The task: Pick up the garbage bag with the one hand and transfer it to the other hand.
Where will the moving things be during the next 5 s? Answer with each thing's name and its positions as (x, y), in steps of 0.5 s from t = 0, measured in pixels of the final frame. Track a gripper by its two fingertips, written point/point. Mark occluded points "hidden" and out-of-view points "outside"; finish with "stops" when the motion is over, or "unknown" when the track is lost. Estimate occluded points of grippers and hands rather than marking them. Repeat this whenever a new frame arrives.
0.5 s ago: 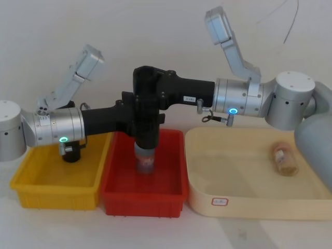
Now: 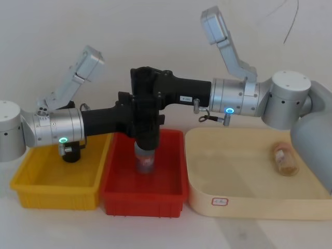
black garbage bag roll: (146, 109) (146, 109) (145, 109) (145, 109) (145, 109) (145, 109) (145, 110) (150, 109) (168, 106) (187, 103) (210, 108)
robot's left gripper: (158, 110)/(164, 119) (158, 110)/(164, 120) (158, 110)/(164, 120) (158, 110)/(164, 120) (158, 110)/(164, 120) (158, 110)/(164, 120) (158, 110)/(165, 120) (155, 105)/(168, 126) stops
robot's right gripper: (118, 96)/(129, 73) (117, 93)/(126, 75) (118, 91)/(125, 77) (118, 90)/(125, 77) (118, 90)/(125, 77) (118, 90)/(125, 77) (118, 90)/(125, 77) (118, 90)/(125, 77) (128, 91)/(136, 78) (154, 86)/(164, 74) (188, 79)/(200, 67)

